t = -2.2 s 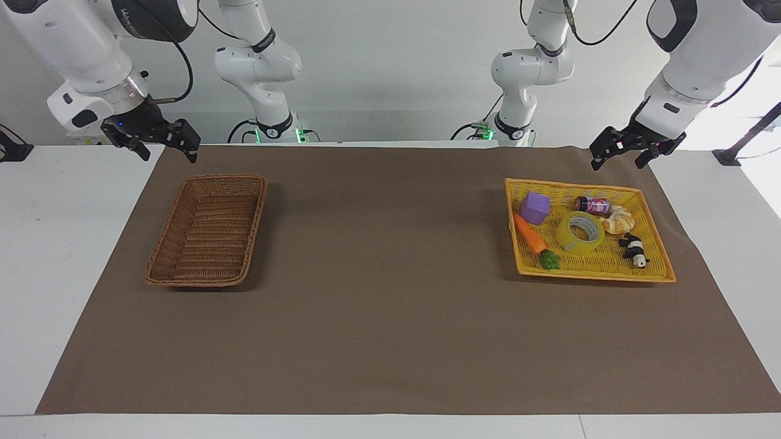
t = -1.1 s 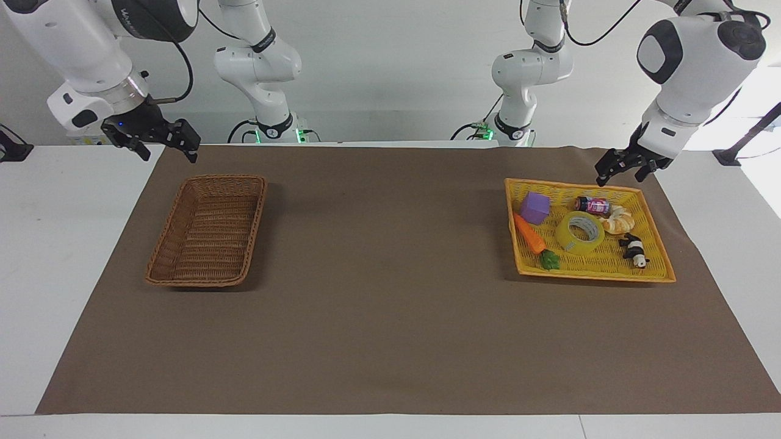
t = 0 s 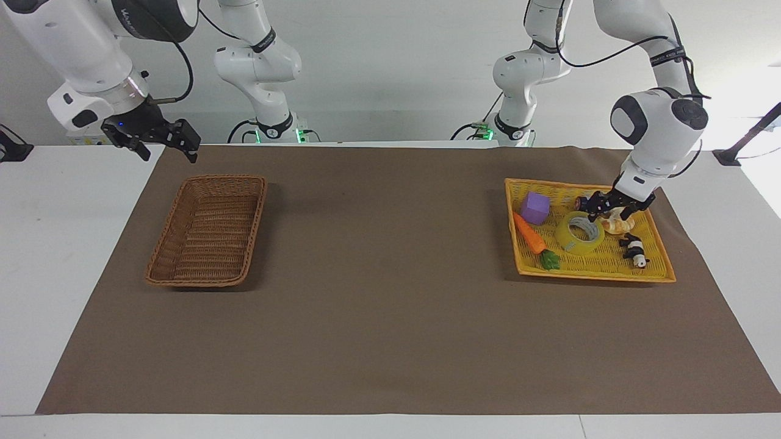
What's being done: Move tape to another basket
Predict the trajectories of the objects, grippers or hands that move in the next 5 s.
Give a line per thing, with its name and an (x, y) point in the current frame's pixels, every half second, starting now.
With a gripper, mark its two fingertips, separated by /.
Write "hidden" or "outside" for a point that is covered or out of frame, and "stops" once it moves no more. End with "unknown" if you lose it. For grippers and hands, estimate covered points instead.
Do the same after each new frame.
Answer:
yellow tape roll: (580, 232) (580, 232) (580, 232) (580, 232) (580, 232) (578, 227) (540, 213) (476, 194) (446, 184) (442, 183) (438, 182)
robot's left gripper: (593, 220)/(623, 218) (589, 224)/(611, 222) (586, 228)/(608, 226) (582, 227)/(603, 226) (578, 230)/(599, 229) (583, 232)/(590, 231) (599, 207)/(607, 207) (487, 201)/(495, 201) (455, 192)/(463, 192) (455, 193)/(462, 193) (446, 190)/(454, 190)
robot's right gripper: (149, 157)/(193, 159) (149, 157)/(193, 159) (149, 157)/(193, 159) (149, 157)/(193, 159) (149, 157)/(193, 159) (149, 157)/(193, 159) (149, 157)/(193, 159) (149, 157)/(193, 159) (161, 157)/(204, 154) (267, 181)/(296, 160) (377, 202)/(397, 182)

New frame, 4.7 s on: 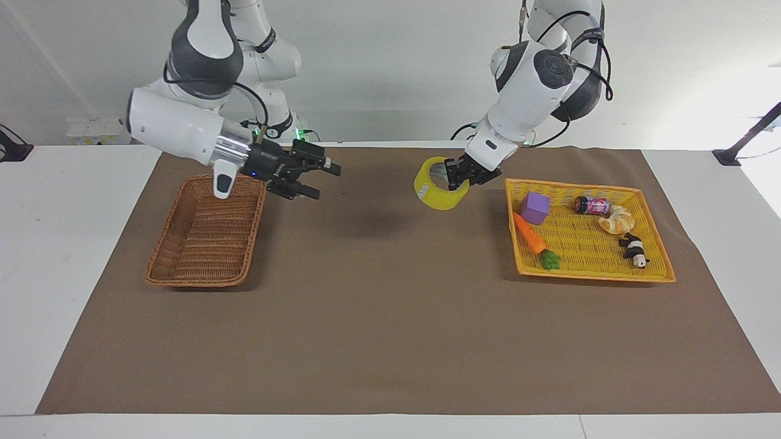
yellow tape roll: (441, 183) (436, 181) (434, 182) (434, 182) (434, 182) (434, 182) (433, 182) (412, 187) (310, 211) (229, 209) (221, 215)
robot's left gripper: (452, 192)/(460, 192) (446, 190)/(454, 190) (445, 191)/(453, 191) (445, 191)/(453, 191) (445, 191)/(453, 191) (445, 191)/(453, 191) (443, 190)/(452, 190) (447, 172)/(480, 174) (546, 176)/(577, 174) (609, 177)/(644, 173) (615, 177)/(649, 172)
robot's right gripper: (320, 194)/(340, 172) (391, 204)/(411, 185) (402, 195)/(422, 176) (406, 193)/(425, 174) (410, 190)/(429, 171) (415, 188)/(430, 173) (416, 186)/(428, 175) (407, 191)/(419, 179) (297, 215)/(306, 204) (212, 212)/(220, 202) (208, 220)/(215, 210)

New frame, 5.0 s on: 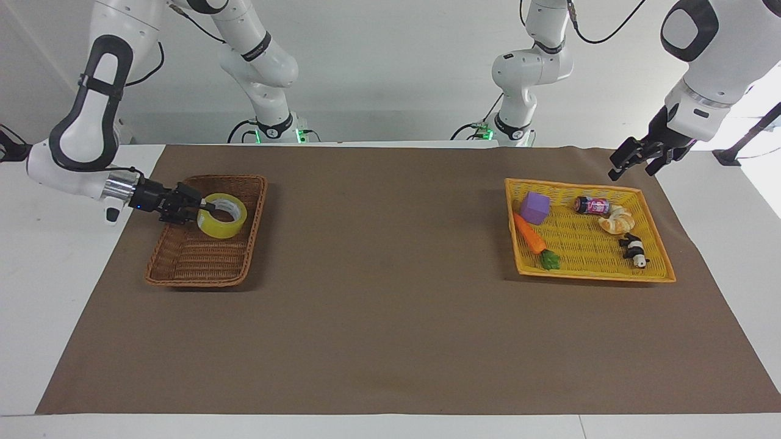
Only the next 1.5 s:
robot's left gripper: (615, 177)/(649, 172) (621, 161)/(659, 155) (613, 159)/(652, 152) (605, 164)/(644, 159)
robot's right gripper: (208, 220)/(215, 210) (199, 223)/(211, 210) (161, 216)/(192, 195) (144, 181)/(187, 172)

